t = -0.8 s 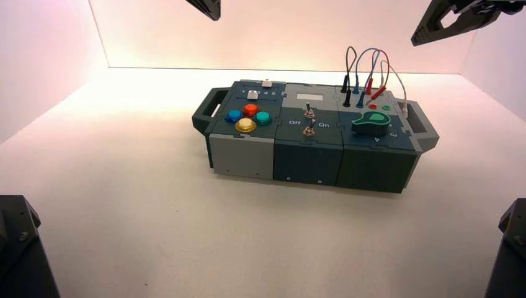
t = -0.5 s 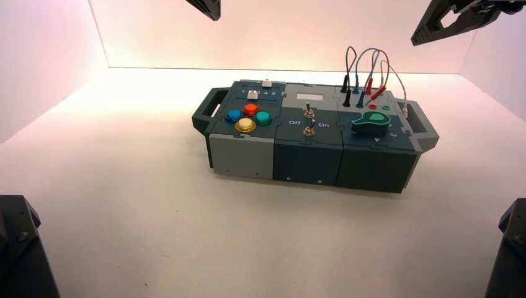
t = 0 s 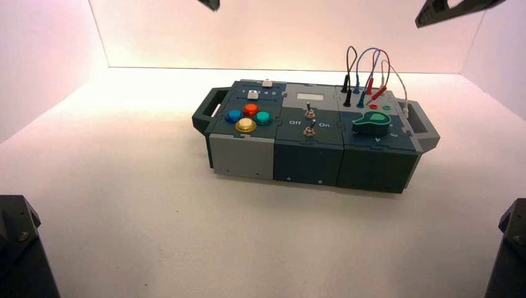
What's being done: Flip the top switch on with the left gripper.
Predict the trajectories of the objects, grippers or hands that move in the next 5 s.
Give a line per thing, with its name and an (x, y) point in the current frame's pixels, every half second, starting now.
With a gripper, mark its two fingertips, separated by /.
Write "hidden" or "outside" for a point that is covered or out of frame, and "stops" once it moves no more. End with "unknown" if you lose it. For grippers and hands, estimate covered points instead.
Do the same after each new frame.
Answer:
robot's left gripper: (210, 4)/(210, 4) outside (260, 2)/(260, 2) (247, 44)/(247, 44) (265, 50)/(266, 50) (271, 55)/(271, 55) (282, 74)/(283, 74) (295, 88)/(295, 88) (299, 100)/(299, 100) (306, 106)/(306, 106) (313, 106)/(313, 106)
robot's right gripper: (432, 19)/(432, 19) (458, 18)/(459, 18) (473, 47)/(474, 47) (445, 69)/(446, 69) (423, 87)/(423, 87) (411, 101)/(412, 101) (407, 109)/(408, 109) stops

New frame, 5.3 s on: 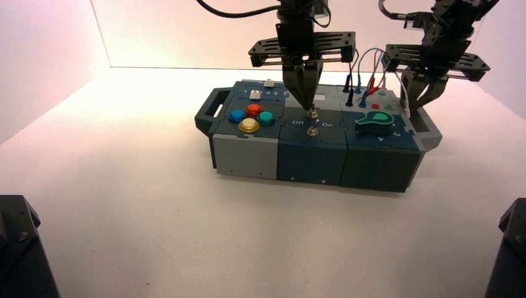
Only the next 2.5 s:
robot's left gripper: (315, 107)/(315, 107) (330, 101)/(330, 101) (335, 101)/(335, 101) (328, 80)/(328, 80) (311, 70)/(311, 70) (295, 68)/(295, 68)
robot's right gripper: (406, 112)/(406, 112) (405, 112)/(405, 112) (404, 111)/(404, 111) (413, 102)/(413, 102) (416, 92)/(417, 92) (410, 76)/(410, 76)

